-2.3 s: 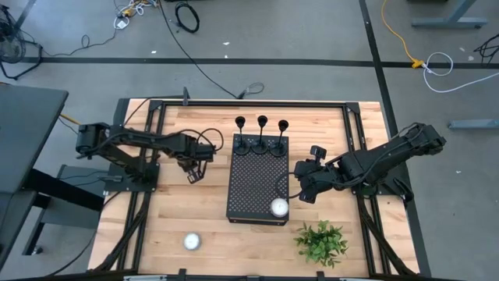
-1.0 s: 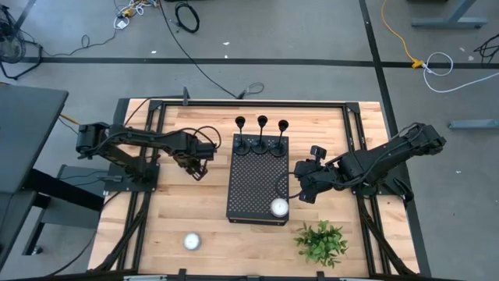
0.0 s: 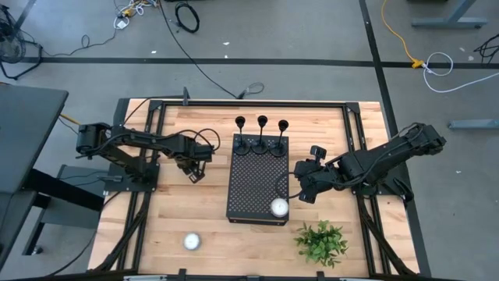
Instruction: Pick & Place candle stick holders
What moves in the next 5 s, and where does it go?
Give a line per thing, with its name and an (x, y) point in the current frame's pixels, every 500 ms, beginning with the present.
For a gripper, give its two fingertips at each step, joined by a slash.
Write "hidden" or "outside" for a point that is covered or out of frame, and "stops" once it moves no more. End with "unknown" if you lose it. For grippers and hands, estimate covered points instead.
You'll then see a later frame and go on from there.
white candle in glass holder: hidden hidden hidden hidden (219, 201) (237, 210) hidden (262, 205) stops
robot's left gripper: (187, 165)/(190, 168) (188, 168)/(188, 168) (191, 171)/(191, 172) (203, 191)/(203, 191) (215, 211)/(215, 211) (236, 218)/(236, 218) (247, 210)/(247, 210) (253, 213)/(253, 213) (259, 211)/(259, 212) (260, 207)/(260, 212) (254, 201)/(254, 208)

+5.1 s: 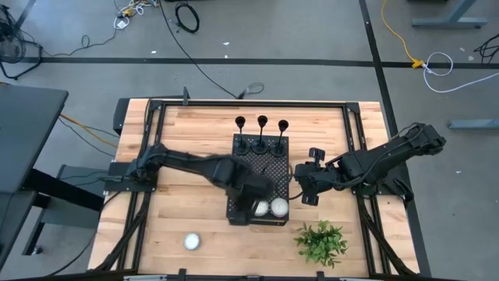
robot's left gripper: (248, 200)/(247, 207) (225, 210)/(223, 218) (202, 207)/(201, 215) (177, 215)/(178, 222) (182, 226)/(183, 233) (186, 232)/(186, 239) (186, 238)/(186, 245) (186, 233)/(187, 239) stops

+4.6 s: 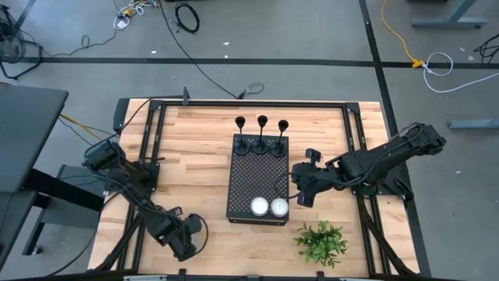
white candle in glass holder: (189, 240) hidden hidden hidden hidden (235, 203) (237, 203) stops
robot's left gripper: (187, 236)/(187, 238) (188, 236)/(188, 237) (189, 227)/(189, 227) (204, 209)/(204, 209) (226, 191)/(226, 191) (235, 193)/(235, 193) (239, 193)/(239, 193) (242, 191)/(241, 194) (245, 188)/(243, 197) (233, 167)/(233, 175) (207, 152)/(209, 160)
robot's right gripper: (292, 181)/(293, 174) (291, 181)/(292, 174) (291, 181)/(292, 174) (291, 181)/(292, 174) (291, 181)/(292, 174) (291, 181)/(292, 174) (290, 181)/(291, 175) (290, 181)/(291, 175) (290, 181)/(291, 175) (289, 169)/(290, 163) (305, 149)/(306, 147)

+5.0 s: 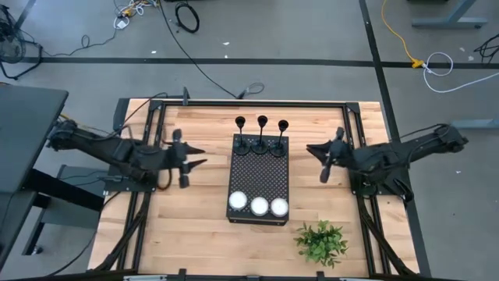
robot's left gripper: (207, 152)/(209, 160) (197, 155)/(198, 162) (198, 161)/(198, 168) (197, 161)/(198, 167) (193, 148)/(194, 154) (191, 139)/(193, 145) (189, 135)/(192, 140) (187, 130)/(190, 135) (188, 131)/(190, 136) (196, 162)/(195, 169) (196, 163)/(194, 170)
robot's right gripper: (305, 149)/(306, 147) (313, 151)/(314, 150) (311, 155)/(311, 155) (311, 155)/(311, 154) (321, 141)/(321, 140) (322, 138)/(322, 137) (314, 153)/(315, 152) stops

